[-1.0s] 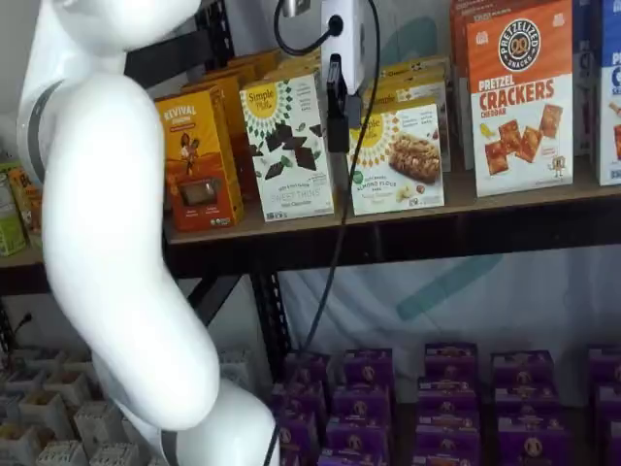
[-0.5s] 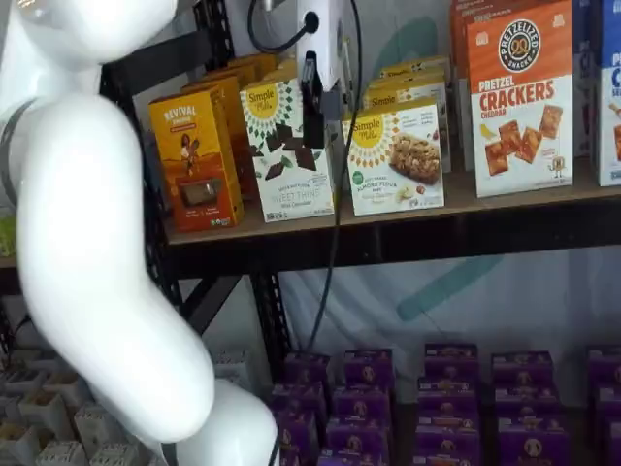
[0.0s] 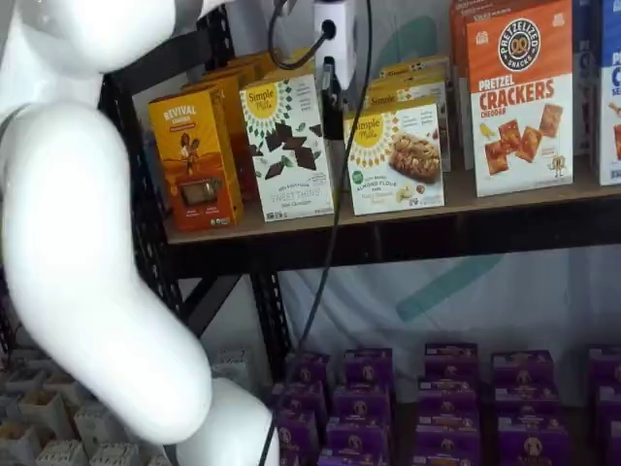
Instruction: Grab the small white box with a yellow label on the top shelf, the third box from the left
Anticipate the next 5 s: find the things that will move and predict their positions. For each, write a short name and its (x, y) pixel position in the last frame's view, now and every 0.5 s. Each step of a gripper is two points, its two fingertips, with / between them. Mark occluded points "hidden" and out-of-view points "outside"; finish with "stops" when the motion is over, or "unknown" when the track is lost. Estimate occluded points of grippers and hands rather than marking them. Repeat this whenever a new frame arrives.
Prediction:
white and yellow almond flour bar box: (394, 156) (394, 156) (394, 156) (394, 156) (393, 156) (393, 157) (393, 158) (393, 159) (387, 161) (372, 180) (356, 198)
gripper: (336, 137)/(348, 99) (358, 140)/(368, 104) (368, 153)/(376, 123) (370, 157)/(378, 132) (372, 159)/(379, 137) (373, 158)/(378, 139) (373, 157)/(377, 142) (373, 157)/(377, 145) (366, 158)/(370, 146) (348, 173)/(353, 161) (332, 195)/(338, 183)

